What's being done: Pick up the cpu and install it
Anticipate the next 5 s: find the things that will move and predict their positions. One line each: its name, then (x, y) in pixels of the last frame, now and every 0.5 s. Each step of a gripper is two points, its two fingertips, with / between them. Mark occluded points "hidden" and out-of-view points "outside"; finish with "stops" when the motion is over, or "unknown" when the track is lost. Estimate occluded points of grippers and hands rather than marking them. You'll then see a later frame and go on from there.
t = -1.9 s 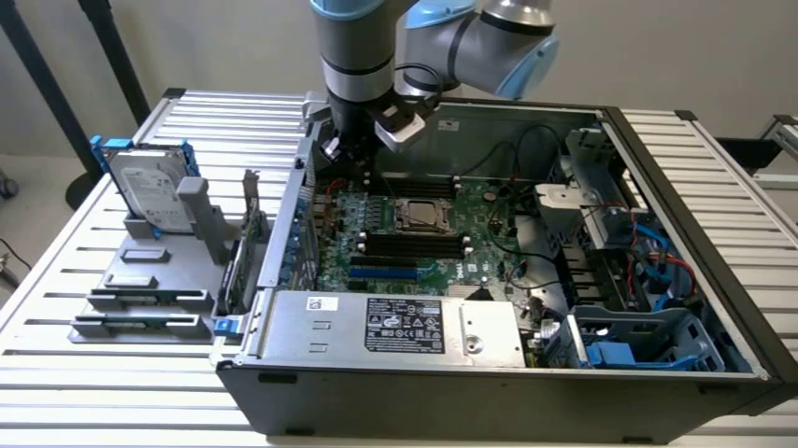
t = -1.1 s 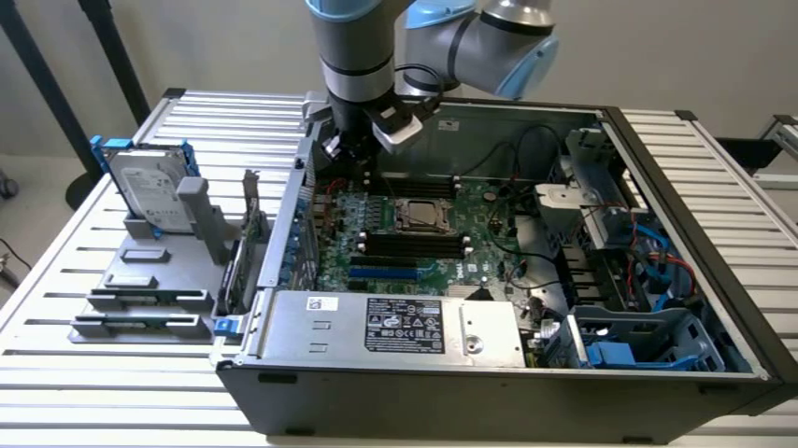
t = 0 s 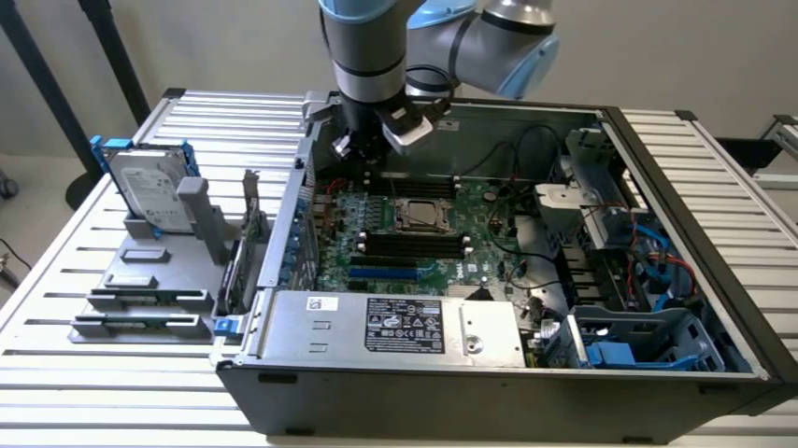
metal CPU socket lever: (393, 183) (398, 183) (411, 187) stops
gripper: (381, 169)/(381, 169) (389, 169)/(389, 168) (400, 168)/(400, 168) (407, 169)/(407, 169) (407, 174)/(407, 174) (407, 179)/(407, 178) (406, 183)/(406, 182) (402, 185)/(403, 185) stops

